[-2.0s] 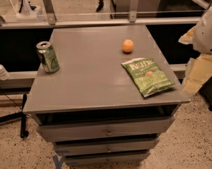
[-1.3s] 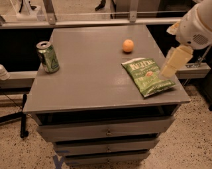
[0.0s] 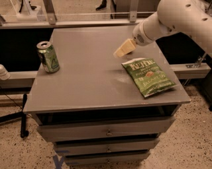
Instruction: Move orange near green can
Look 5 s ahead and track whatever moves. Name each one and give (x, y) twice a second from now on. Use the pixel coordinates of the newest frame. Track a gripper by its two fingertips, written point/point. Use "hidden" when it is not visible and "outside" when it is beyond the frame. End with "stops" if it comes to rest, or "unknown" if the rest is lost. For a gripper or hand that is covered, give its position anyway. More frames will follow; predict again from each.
orange: (128, 46) (128, 46) (128, 46) (128, 46) (130, 46) (116, 47) (107, 47) (105, 46) (94, 45) (79, 46) (72, 48)
robot gripper: (115, 56)/(134, 30) (116, 53)/(131, 35) (118, 51)/(127, 39) (120, 49)/(126, 42) (123, 48)/(128, 41) (109, 48)/(114, 41) (100, 47)/(105, 39) (98, 47)/(103, 39) (87, 47)/(92, 38) (72, 48)/(76, 38) (65, 50)/(68, 41)

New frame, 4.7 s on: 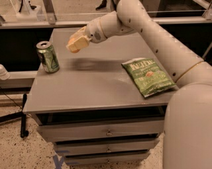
orange: (74, 46) (71, 49) (67, 52) (65, 55) (64, 57) (65, 56) (68, 53) (69, 51) (71, 49) (75, 47) (78, 46)
robot gripper: (67, 48)/(71, 38) (64, 51)/(67, 42) (61, 55)/(63, 45) (59, 58)/(60, 48) (58, 60)/(60, 50) (59, 61)/(60, 48) (61, 67)/(64, 41) (64, 66)/(68, 40) (72, 64)/(79, 36) (86, 59)/(97, 31) (99, 54)/(114, 27)

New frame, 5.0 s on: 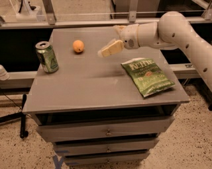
orange: (78, 46) (79, 46) (79, 46) (79, 46) (79, 46) (79, 46) (79, 46) (79, 47) (79, 47) (78, 50) (74, 56)
robot gripper: (99, 54)/(114, 27) (104, 52)/(120, 26) (102, 53)/(117, 27) (92, 54)/(107, 30) (83, 56)/(96, 32) (75, 57)/(87, 35) (71, 57)/(81, 37) (71, 53)/(78, 41) (72, 53)/(78, 41) (72, 54)/(77, 44) (68, 60)/(73, 49)

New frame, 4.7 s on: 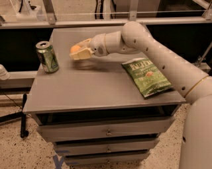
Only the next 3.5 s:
orange: (76, 52) (73, 58) (70, 60) (68, 61) (68, 62) stops
robot gripper: (71, 56)/(75, 46) (67, 62)/(72, 51) (64, 65)/(70, 53) (62, 65)/(68, 54) (60, 70)/(70, 52) (60, 73)/(74, 49) (74, 66)/(90, 39) (95, 54)/(112, 23)

